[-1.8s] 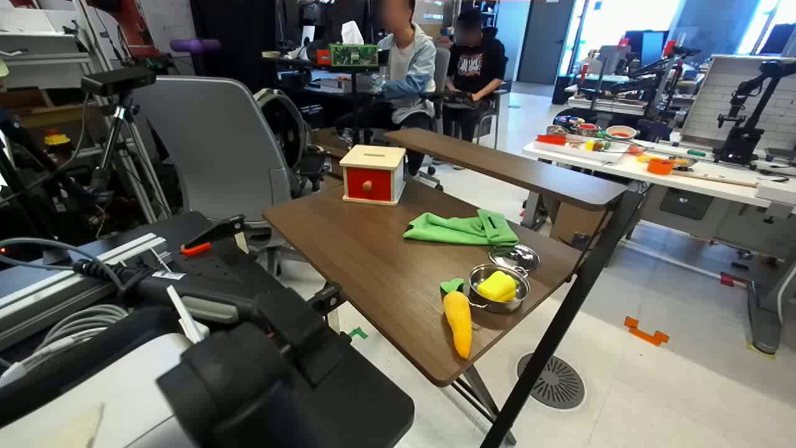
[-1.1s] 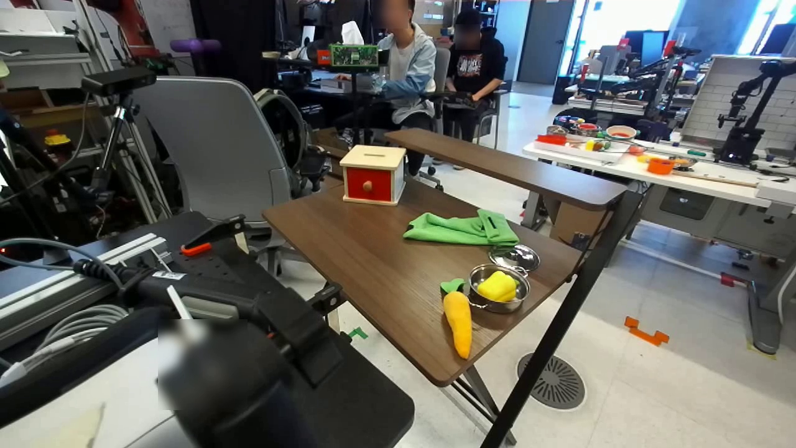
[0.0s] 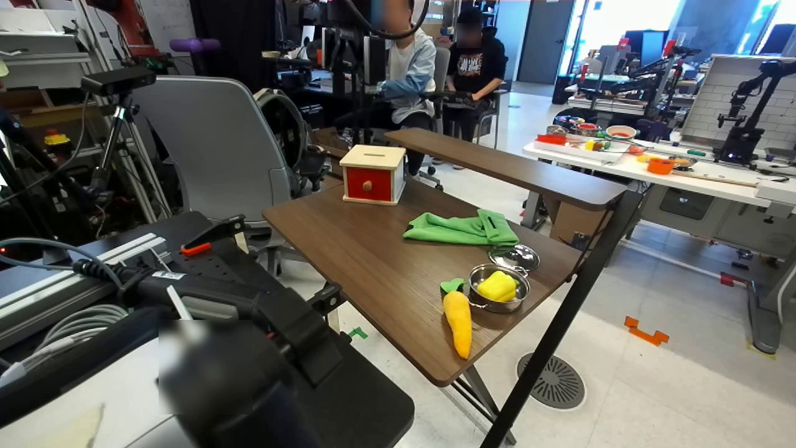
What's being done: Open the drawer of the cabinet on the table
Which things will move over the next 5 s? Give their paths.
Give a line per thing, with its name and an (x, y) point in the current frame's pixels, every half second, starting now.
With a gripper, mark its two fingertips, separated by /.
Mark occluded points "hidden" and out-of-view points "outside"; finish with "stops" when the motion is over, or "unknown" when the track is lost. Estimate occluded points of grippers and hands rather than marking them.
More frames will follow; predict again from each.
gripper: (368, 108)/(342, 96) (368, 110)/(340, 101) (368, 142)/(334, 135) (376, 178)/(343, 172) (373, 191)/(341, 184) (380, 194)/(347, 188) (385, 196)/(352, 190) (382, 191)/(351, 187) (374, 198)/(361, 197) (370, 201)/(370, 201) (376, 199)/(361, 198)

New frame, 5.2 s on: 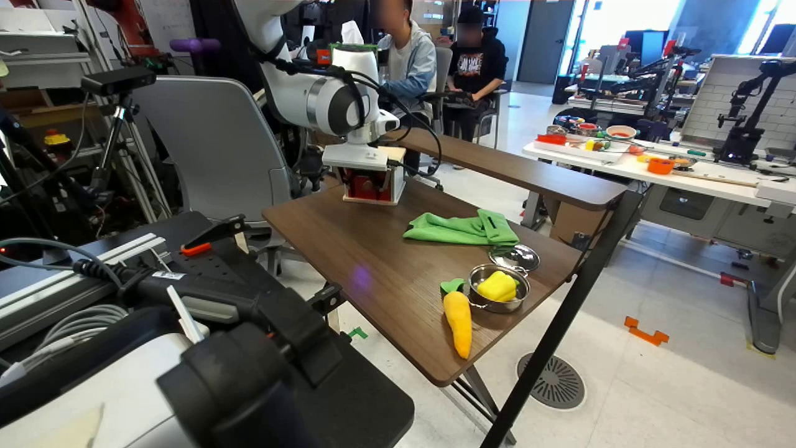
gripper: (378, 197)/(356, 195) (380, 193)/(359, 191) (374, 194)/(365, 193) (373, 194)/(364, 193) (370, 197)/(360, 196) (368, 200)/(358, 199) (367, 201)/(358, 200) stops

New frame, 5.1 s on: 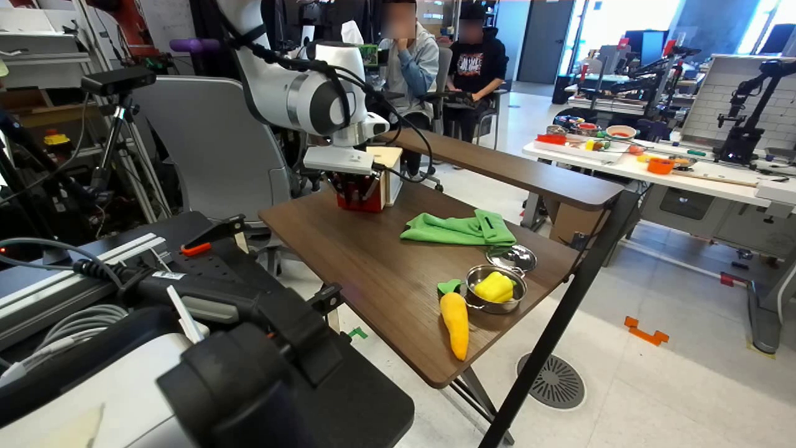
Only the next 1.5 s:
gripper: (362, 206)/(350, 204) (339, 224)/(309, 218) (336, 226)/(302, 218) (353, 199)/(318, 193)

